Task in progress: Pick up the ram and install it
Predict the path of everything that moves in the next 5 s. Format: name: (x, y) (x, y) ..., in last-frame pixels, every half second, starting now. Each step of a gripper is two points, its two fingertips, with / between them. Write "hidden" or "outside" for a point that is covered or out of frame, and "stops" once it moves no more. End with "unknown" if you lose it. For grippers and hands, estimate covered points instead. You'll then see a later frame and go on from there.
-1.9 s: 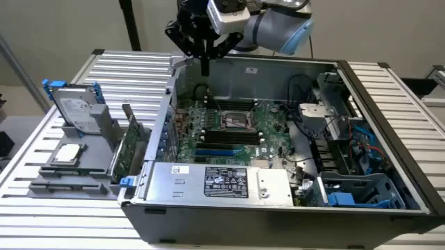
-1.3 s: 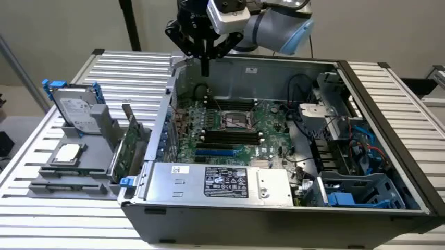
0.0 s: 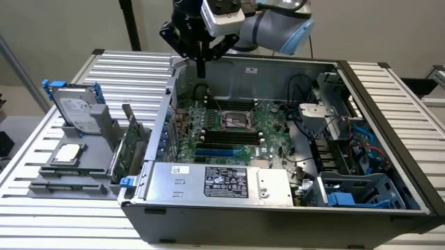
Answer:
gripper: (202, 74)/(202, 74) (191, 77)/(191, 77) (178, 80)/(178, 80) (165, 82)/(165, 82) (152, 84)/(152, 84) (140, 87)/(140, 87) (128, 90)/(128, 90) (117, 93)/(117, 93) (106, 96)/(106, 96) (94, 98)/(94, 98) (82, 101)/(82, 101)

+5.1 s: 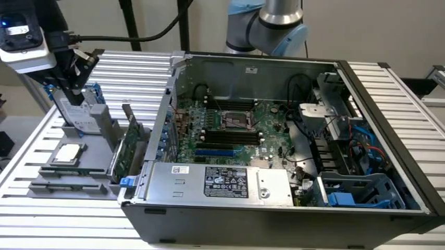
gripper: (80, 101)/(80, 101) (68, 104)/(68, 104) (56, 106)/(56, 106) (50, 110)/(50, 110) (45, 118)/(45, 118) (43, 120)/(43, 120) (43, 120)/(43, 120) (43, 120)/(43, 120) (44, 120)/(44, 120) stops

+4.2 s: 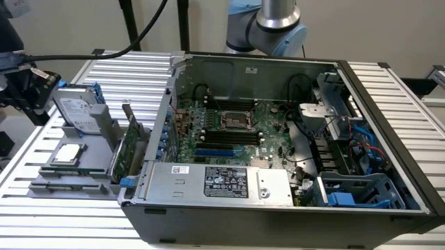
gripper: (44, 121)/(44, 121) (45, 122)/(45, 122) (46, 123)/(46, 123) (47, 124)/(47, 124) (48, 126)/(48, 126) (49, 127)/(49, 127) (49, 128)/(49, 128) (50, 129)/(50, 129) (50, 130)/(50, 130) stops

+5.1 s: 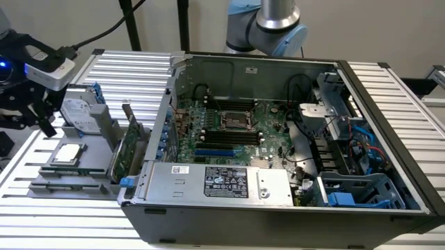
gripper: (51, 132)/(51, 132) (52, 134)/(52, 134) (52, 135)/(52, 135) (53, 136)/(53, 136) (53, 137)/(53, 137) (54, 138)/(54, 138) (55, 139)/(55, 139) (55, 141)/(55, 141) (54, 145)/(54, 145) (49, 154)/(49, 154) (57, 133)/(33, 172)

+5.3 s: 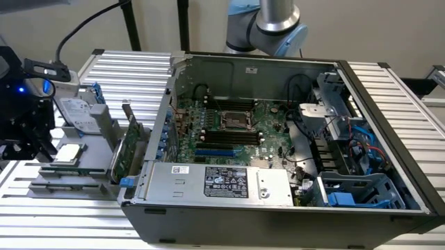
gripper: (57, 134)/(34, 173) (59, 137)/(37, 176) (61, 140)/(39, 179) (63, 143)/(42, 181) (65, 146)/(44, 184) (67, 149)/(47, 188) (68, 153)/(49, 191) (70, 156)/(51, 194) (71, 159)/(52, 197) (73, 162)/(54, 200) (74, 164)/(56, 202)

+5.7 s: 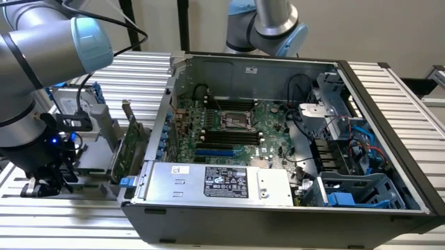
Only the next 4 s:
gripper: (76, 166)/(58, 204) (76, 166)/(58, 203) (76, 166)/(58, 203) (76, 165)/(58, 203) (76, 165)/(58, 202) (70, 186)/(70, 186) stops

